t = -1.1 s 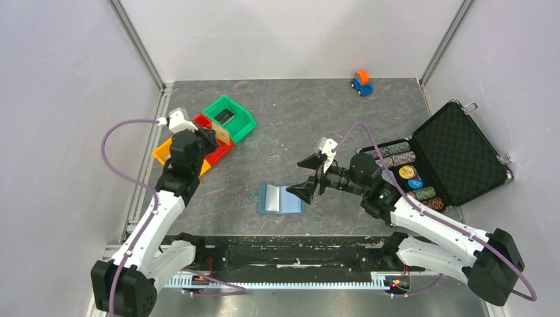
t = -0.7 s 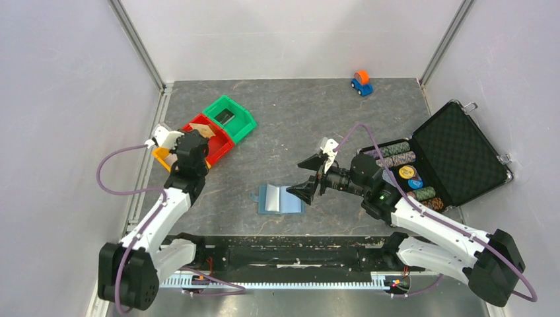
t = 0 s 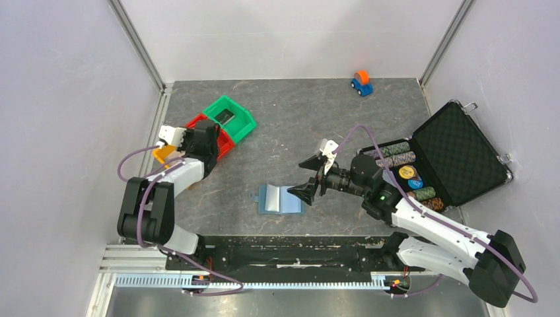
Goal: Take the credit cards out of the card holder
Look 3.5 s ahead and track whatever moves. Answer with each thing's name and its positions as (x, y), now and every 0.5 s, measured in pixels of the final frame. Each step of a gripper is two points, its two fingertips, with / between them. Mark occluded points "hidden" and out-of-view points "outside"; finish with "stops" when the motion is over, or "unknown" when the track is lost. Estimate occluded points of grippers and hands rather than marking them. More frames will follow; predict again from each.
robot's left gripper: (188, 131)/(188, 131) (190, 126)/(190, 126) (191, 128)/(191, 128) (193, 131)/(193, 131) (192, 127)/(193, 125) (190, 128)/(194, 121) (200, 124)/(216, 109) (229, 149)/(245, 145)
robot's right gripper: (288, 189)/(298, 165) (288, 188)/(299, 165) (288, 189)/(299, 166) (288, 189)/(299, 166) (289, 188)/(300, 164) (289, 188)/(301, 164) (296, 177)/(314, 160) (315, 162)/(339, 152)

